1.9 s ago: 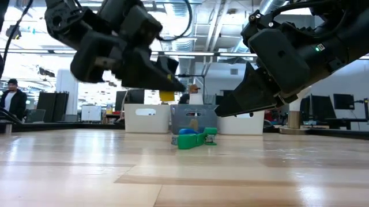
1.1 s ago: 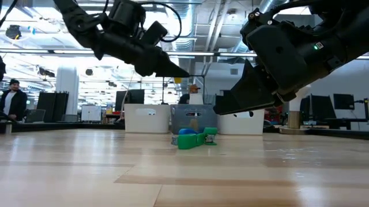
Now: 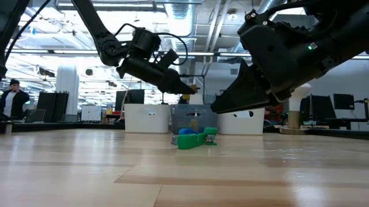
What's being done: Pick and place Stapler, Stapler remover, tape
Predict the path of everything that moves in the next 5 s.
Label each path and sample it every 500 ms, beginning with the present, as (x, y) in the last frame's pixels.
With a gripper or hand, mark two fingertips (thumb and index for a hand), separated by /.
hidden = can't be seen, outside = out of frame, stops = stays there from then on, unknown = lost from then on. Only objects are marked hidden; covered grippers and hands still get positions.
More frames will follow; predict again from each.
small yellow stapler: (187, 94) (187, 92) (187, 91) (187, 91) (193, 128) stops
robot's left gripper: (194, 92)/(195, 92) (194, 91)/(195, 91) (195, 88)/(196, 88) (195, 88)/(196, 88) (194, 88)/(196, 89) (199, 68)/(200, 68) (162, 30)/(153, 21) (106, 40)/(84, 25) (91, 20)/(61, 1) (84, 17)/outside (130, 46)/(118, 37)
robot's right gripper: (213, 110)/(216, 111) (213, 110)/(216, 111) (213, 109)/(216, 111) (212, 109)/(215, 111) (212, 109)/(215, 111) (213, 110)/(216, 111) (215, 120)/(218, 122) (187, 102)/(193, 107) (151, 65)/(164, 83) (166, 58)/(180, 68) (172, 67)/(187, 78)

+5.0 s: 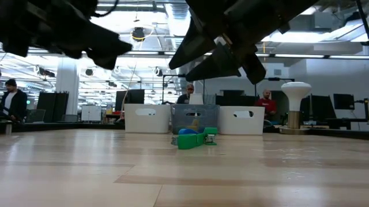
small green stapler: (210, 136) (210, 136) (210, 136) (210, 136) (214, 136) (212, 130) (206, 117) (197, 106) (186, 118) (183, 128) (183, 128)
small blue stapler: (186, 136) (186, 136) (186, 136) (186, 136) (178, 135) (174, 135) stops
robot's left gripper: (130, 46)/(118, 37) (131, 65)/(120, 57) (118, 70)/(101, 62) (115, 74)/(98, 67) stops
robot's right gripper: (172, 67)/(187, 78) (170, 97)/(185, 105) (181, 110)/(196, 112) (198, 119)/(221, 120) (201, 152)/(225, 149) (204, 146)/(218, 145) (193, 107)/(199, 105) (186, 85)/(190, 84) (191, 103)/(195, 102) (196, 94)/(205, 87) (201, 53)/(211, 48)

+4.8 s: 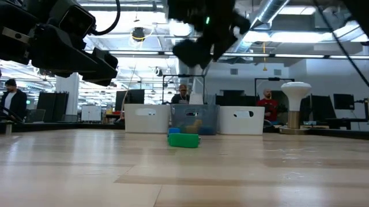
robot's left gripper: (113, 74)/(95, 67) (128, 85)/(115, 80) (166, 89)/(155, 88) (168, 121)/(155, 123) (170, 118)/(156, 122) (169, 118)/(155, 122) (174, 118)/(162, 126) (179, 106)/(164, 110) (191, 118)/(177, 122) (180, 127)/(165, 130) (179, 130)/(165, 134)
robot's right gripper: (204, 68)/(215, 61) (211, 27)/(217, 27) outside (262, 27)/(263, 27) (258, 3)/(259, 3) (273, 89)/(274, 89) (274, 88)/(275, 88) (270, 90)/(270, 90) stops

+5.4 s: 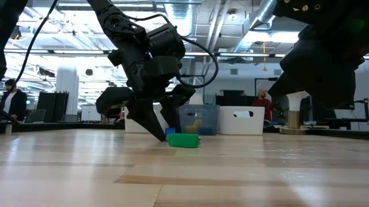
small blue stapler: (170, 135) (166, 135) (166, 135) (175, 102) (182, 58) (185, 49) (189, 67) (200, 70) (194, 66) (184, 75) (184, 86)
robot's left gripper: (177, 137)/(162, 141) (170, 139)/(162, 141) (170, 139)/(164, 140) (178, 113)/(174, 113) (188, 49)/(185, 50) (190, 48)/(188, 49) (196, 68)/(196, 68) (211, 72)/(212, 72) (201, 75)/(203, 73) (199, 67)/(200, 65) (188, 84)/(188, 84)
robot's right gripper: (270, 92)/(270, 92) (269, 93)/(270, 92) (268, 93)/(268, 93) (263, 94)/(264, 93) (263, 94)/(263, 93) (260, 94)/(260, 93) (253, 94)/(253, 93) (249, 95)/(250, 95) (245, 100)/(246, 100) (248, 103)/(248, 103) (246, 104)/(246, 104)

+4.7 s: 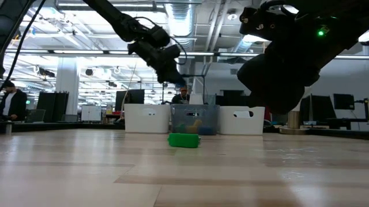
small blue stapler: (179, 83) (188, 87) (187, 104) (188, 110) (189, 113) (190, 115) (192, 118) (198, 122) (202, 124) stops
human hand: outside outside outside outside (30, 32)/(4, 17) (41, 18)/(14, 7) outside outside outside outside outside
robot's left gripper: (186, 83)/(186, 82) (195, 88)/(195, 88) (196, 104)/(196, 105) (194, 113)/(195, 114) (194, 113)/(194, 114) (193, 113)/(194, 115) (197, 113)/(197, 115) (195, 113)/(195, 115) (196, 111)/(196, 113) (193, 96)/(194, 100) (162, 73)/(162, 69)
robot's right gripper: (248, 104)/(248, 104) (245, 104)/(246, 104) (245, 105)/(245, 104) (243, 105)/(244, 104) (243, 105)/(243, 105) (242, 105)/(242, 105) (242, 105)/(242, 105) (242, 105)/(242, 105) (242, 105)/(242, 105) (241, 105)/(242, 105) (225, 106)/(226, 105)

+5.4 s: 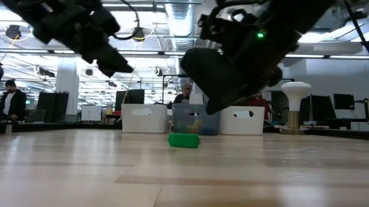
green stapler with pointed tail: (184, 140) (184, 140) (184, 140) (187, 141) (204, 143) (220, 145) (230, 147) stops
robot's left gripper: (133, 70)/(128, 64) (116, 94)/(110, 87) (111, 98)/(105, 91) stops
robot's right gripper: (210, 111)/(210, 111) (187, 97)/(188, 96) (180, 118)/(180, 118) (180, 120)/(179, 119) (174, 130)/(168, 125) (190, 139)/(183, 134) (256, 126)/(247, 126) (251, 126)/(241, 126) (248, 136)/(239, 136) (257, 150)/(238, 147) (255, 149)/(243, 147)

